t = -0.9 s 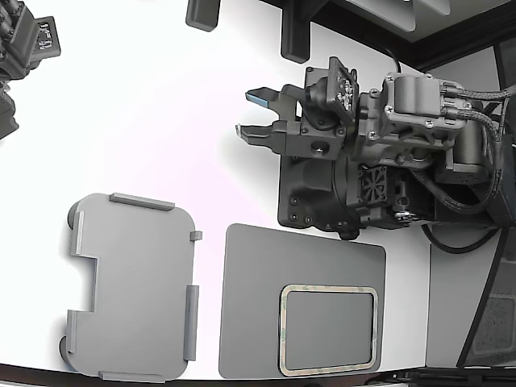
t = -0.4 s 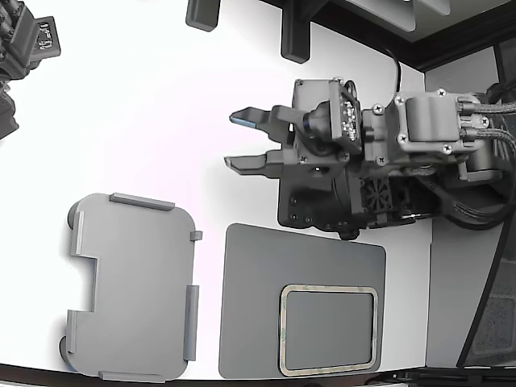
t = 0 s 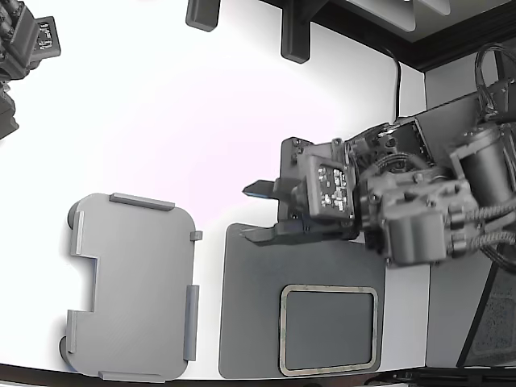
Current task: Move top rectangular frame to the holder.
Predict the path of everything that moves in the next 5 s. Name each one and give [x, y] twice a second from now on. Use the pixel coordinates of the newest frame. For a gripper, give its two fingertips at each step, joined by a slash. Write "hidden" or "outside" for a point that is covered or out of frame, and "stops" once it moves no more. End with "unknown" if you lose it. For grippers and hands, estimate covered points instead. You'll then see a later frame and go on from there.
beige rectangular frame: [329, 330] [329, 330] [329, 330] [329, 330] [329, 330] [329, 330] [327, 338] [273, 345] [185, 331] [159, 310] [137, 292]
black robot gripper: [243, 192]/[240, 232] [278, 265]/[275, 304] [303, 284]/[301, 317] [311, 282]/[308, 308] [311, 282]/[309, 301] [311, 285]/[310, 295] [311, 293]/[309, 298] [279, 296]/[277, 301] [223, 281]/[221, 286] [201, 267]/[198, 271] [183, 254]/[180, 258]

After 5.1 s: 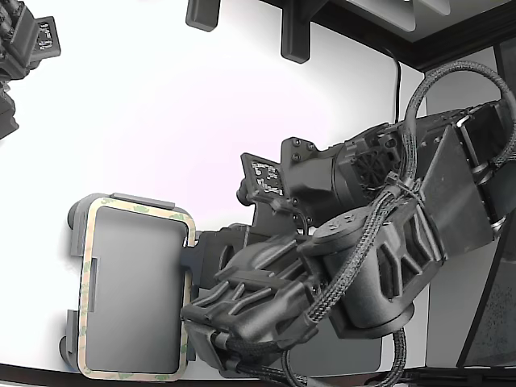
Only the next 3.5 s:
black robot gripper: [182, 253]/[180, 257] [185, 253]/[183, 257] [187, 252]/[184, 256] [187, 253]/[183, 257] [198, 228]/[189, 235] [227, 162]/[209, 178] [244, 112]/[230, 139] [241, 108]/[231, 143]

